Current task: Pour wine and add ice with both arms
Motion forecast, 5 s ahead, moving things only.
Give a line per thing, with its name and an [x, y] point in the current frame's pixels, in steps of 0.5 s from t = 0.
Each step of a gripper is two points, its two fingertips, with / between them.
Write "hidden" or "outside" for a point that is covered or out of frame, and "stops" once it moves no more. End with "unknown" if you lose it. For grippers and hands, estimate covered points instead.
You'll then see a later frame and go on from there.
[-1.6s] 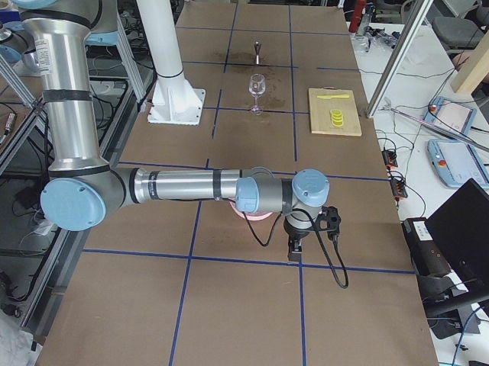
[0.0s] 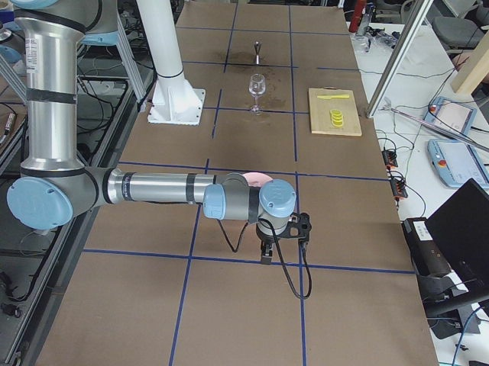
robot's left gripper: outside [280, 1]/[274, 4] [280, 19]/[273, 22] [265, 32]/[259, 38] [253, 37]/[250, 45] [247, 40]/[245, 48] [248, 45]/[246, 53] [249, 54]/[248, 61] [253, 51]/[252, 59] [254, 49]/[254, 58] [259, 49]/[259, 57]
robot's right gripper: [267, 231]/[264, 258] [267, 234]/[265, 261] [269, 244]/[271, 271] [270, 243]/[273, 270] [270, 243]/[273, 270] [270, 243]/[274, 270] [271, 242]/[274, 269] [272, 242]/[275, 269] stops

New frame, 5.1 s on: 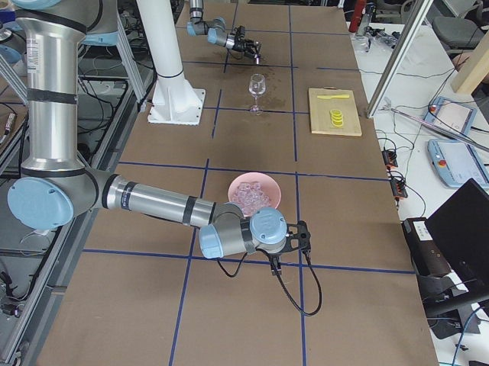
steel jigger: [258, 53] [258, 53] [258, 53] [258, 51] [259, 46] [260, 42] [261, 42] [261, 50] [261, 56] stops
robot's left gripper: [259, 49]/[259, 57] [260, 50]/[261, 57] [261, 52]/[261, 57] [262, 52]/[261, 54] [264, 44]/[263, 46] [267, 42]/[266, 44] [267, 45]/[266, 48] [268, 53]/[267, 56] [268, 59]/[266, 63] stops

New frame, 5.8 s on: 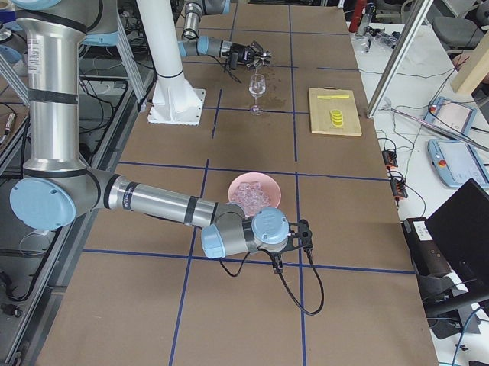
steel jigger: [262, 59] [263, 57] [263, 55] [263, 49] [263, 41] [263, 33] [261, 26] [258, 22] [255, 26] [251, 29] [250, 26]
robot's left gripper: [270, 59]/[269, 63] [271, 56]/[270, 59] [271, 54]/[271, 58] [273, 47]/[273, 51] [273, 39]/[272, 43] [270, 28]/[269, 32] [268, 18]/[268, 22] [265, 21]/[264, 24] [260, 28]/[259, 31] [257, 30]/[257, 34] [258, 17]/[258, 21]

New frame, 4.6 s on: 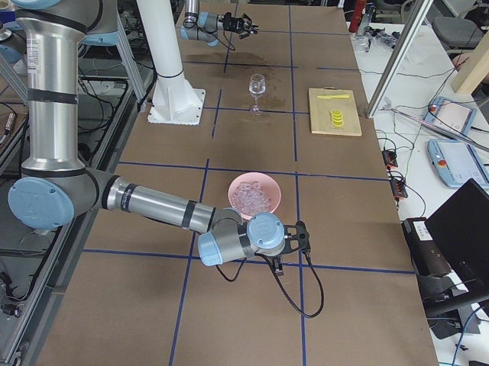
steel jigger: [250, 30] [251, 24] [251, 17] [244, 21] [235, 29] [227, 35] [222, 39] [218, 43] [223, 42] [228, 41] [231, 41]
robot's left gripper: [257, 27]/[257, 31] [259, 15]/[258, 18] [259, 14]/[258, 17] [258, 14]/[258, 17] [246, 28]/[245, 32] [234, 37]/[233, 40] [223, 47]/[222, 49] [222, 47]/[220, 49] [228, 46]/[227, 48] [233, 45]/[233, 47] [236, 45]/[236, 46]
robot's right gripper: [273, 239]/[278, 266] [272, 239]/[277, 266] [272, 239]/[277, 266] [264, 241]/[270, 268] stops

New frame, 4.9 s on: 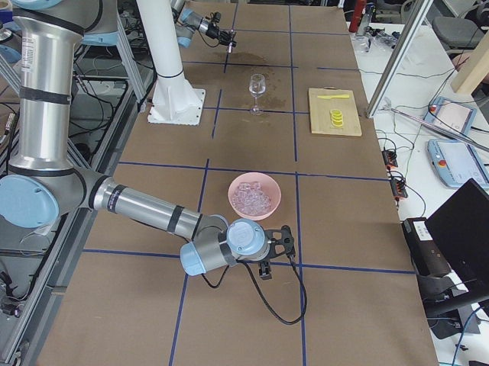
robot's left gripper: [236, 45]/[235, 46] [237, 45]/[237, 47] [236, 48]/[236, 50] [235, 49]/[235, 51] [235, 50]/[235, 53] [233, 45]/[232, 53] [232, 43]/[230, 51] [233, 42]/[231, 50] [234, 39]/[232, 48] [238, 33]/[238, 42] [244, 28]/[244, 35]

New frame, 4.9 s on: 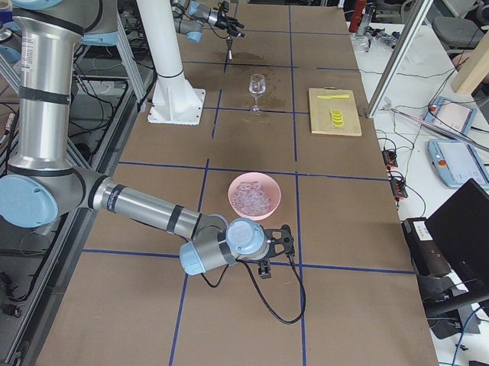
robot's left gripper: [243, 28]/[243, 36] [247, 26]/[249, 33] [250, 21]/[253, 27] [260, 7]/[265, 12] outside outside outside outside outside outside outside
robot's right gripper: [263, 241]/[267, 268] [263, 241]/[267, 268] [263, 242]/[267, 268] [263, 242]/[267, 269] [263, 242]/[267, 269] [263, 242]/[267, 268] [262, 243]/[267, 270] [260, 246]/[264, 273] [258, 251]/[261, 278] [258, 248]/[262, 275] [272, 238]/[275, 265]

